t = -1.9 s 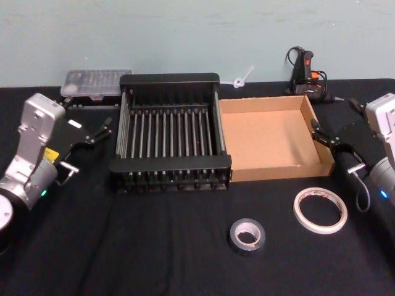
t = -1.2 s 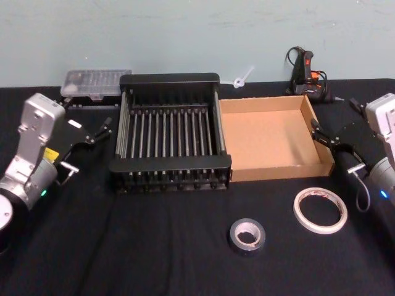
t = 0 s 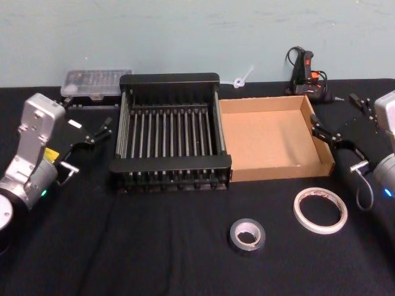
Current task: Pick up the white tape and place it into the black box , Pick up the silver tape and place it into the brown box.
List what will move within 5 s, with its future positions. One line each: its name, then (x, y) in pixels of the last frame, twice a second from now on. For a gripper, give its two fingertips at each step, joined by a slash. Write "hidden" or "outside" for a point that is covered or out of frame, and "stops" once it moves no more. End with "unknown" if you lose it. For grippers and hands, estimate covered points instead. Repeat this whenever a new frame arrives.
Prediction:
robot's right gripper: (313, 115)/(349, 97) (320, 120)/(357, 102) (326, 148)/(360, 129) (331, 174)/(364, 158) (328, 194)/(359, 178) (323, 201)/(354, 185) (321, 202)/(351, 186) stops

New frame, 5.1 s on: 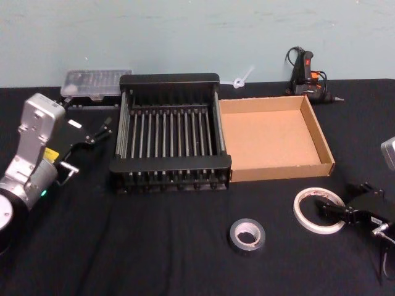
white tape roll: (320, 211) (321, 211) (321, 210) (320, 209) (315, 204) (302, 180) (282, 148) (256, 126) (226, 117) (208, 116) (193, 116)
robot's right gripper: (320, 200)/(348, 186) (325, 197)/(342, 189) (334, 194)/(337, 193) (334, 194)/(337, 193) (328, 190)/(331, 188) (314, 163)/(317, 161) (294, 130)/(297, 128) (266, 107)/(269, 104) (237, 96)/(239, 94) (206, 97)/(208, 94) (198, 98)/(201, 95)

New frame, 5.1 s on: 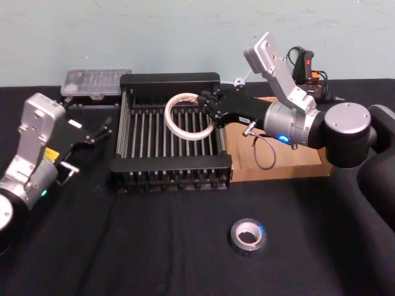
white tape roll: (190, 117) (191, 131) (191, 146) stops
robot's right gripper: (198, 98)/(201, 95) (196, 99)/(203, 93) (190, 105)/(207, 87) (190, 106)/(213, 83) (212, 103)/(239, 79) (244, 128)/(271, 104) (252, 169)/(279, 145) (252, 204)/(276, 178) (252, 222)/(274, 196) (249, 229)/(271, 203) (247, 233)/(268, 207)

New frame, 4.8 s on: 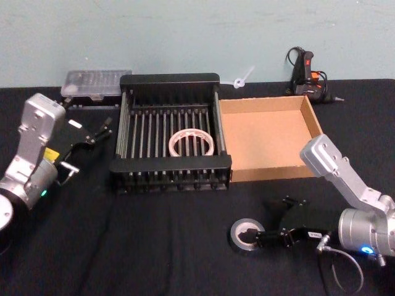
silver tape roll: (248, 237) (248, 237) (248, 237) (248, 237) (248, 237) (252, 236) (255, 230) (260, 203) (269, 166) (276, 141) (279, 136)
robot's right gripper: (248, 231)/(270, 205) (245, 234)/(267, 208) (245, 234)/(267, 209) (245, 234)/(267, 209) (248, 230)/(263, 213) (254, 224)/(260, 218) (255, 224)/(259, 219) (257, 207)/(261, 202) (273, 153)/(278, 149) (281, 128)/(286, 126) (284, 127)/(289, 125)

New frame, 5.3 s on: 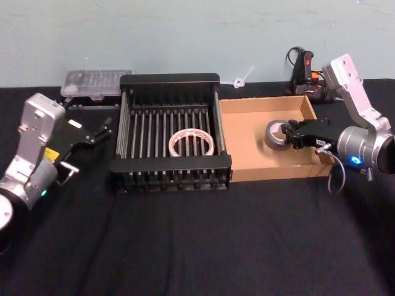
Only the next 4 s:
silver tape roll: (280, 135) (278, 140) (278, 144) stops
robot's right gripper: (284, 127)/(289, 124) (281, 128)/(290, 123) (274, 131)/(295, 120) (271, 132)/(299, 118) (288, 112)/(322, 99) (301, 117)/(337, 108) stops

